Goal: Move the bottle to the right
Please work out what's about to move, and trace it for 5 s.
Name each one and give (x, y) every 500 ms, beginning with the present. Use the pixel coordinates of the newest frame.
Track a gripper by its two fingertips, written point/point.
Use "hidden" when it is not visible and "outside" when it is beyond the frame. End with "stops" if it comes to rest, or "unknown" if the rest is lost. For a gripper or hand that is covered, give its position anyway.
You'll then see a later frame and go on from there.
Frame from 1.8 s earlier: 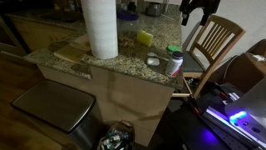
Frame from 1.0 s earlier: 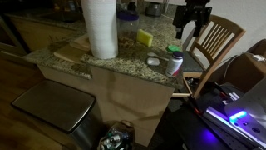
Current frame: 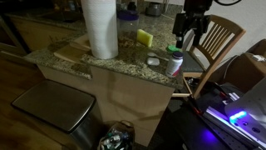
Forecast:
gripper: (194, 45)/(180, 48) (190, 46)/(176, 48) (187, 46)/(173, 48) (191, 47)/(177, 50) (187, 19)/(174, 19) (205, 15)/(191, 21) (207, 46)/(189, 56) (252, 63)/(222, 73) outside/(252, 80) outside/(234, 68) (211, 51)/(184, 50)

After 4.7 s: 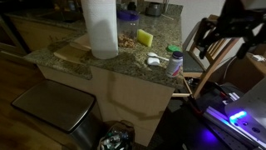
white bottle with purple cap: (175, 65) (175, 65) (175, 65) (174, 65) (173, 64) (188, 43) (191, 28) (184, 20) (181, 21) (174, 20) (165, 20)
gripper: (237, 56)/(203, 56) (209, 52)/(182, 51) (185, 56)/(164, 51) (187, 61)/(166, 57) (181, 61)/(168, 58) (198, 37)/(185, 33) (202, 35)/(189, 31) (189, 20)/(181, 16) (186, 19)/(179, 15) (176, 17)/(172, 13) (170, 18)/(166, 15)

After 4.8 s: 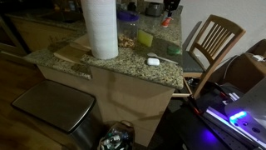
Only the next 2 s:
white bottle with purple cap: (167, 19) (164, 23) (161, 25) stops
gripper: (169, 16)/(166, 12) (166, 22)/(163, 19) (157, 23)/(155, 21) (159, 25)/(159, 23) (160, 25)/(160, 23)

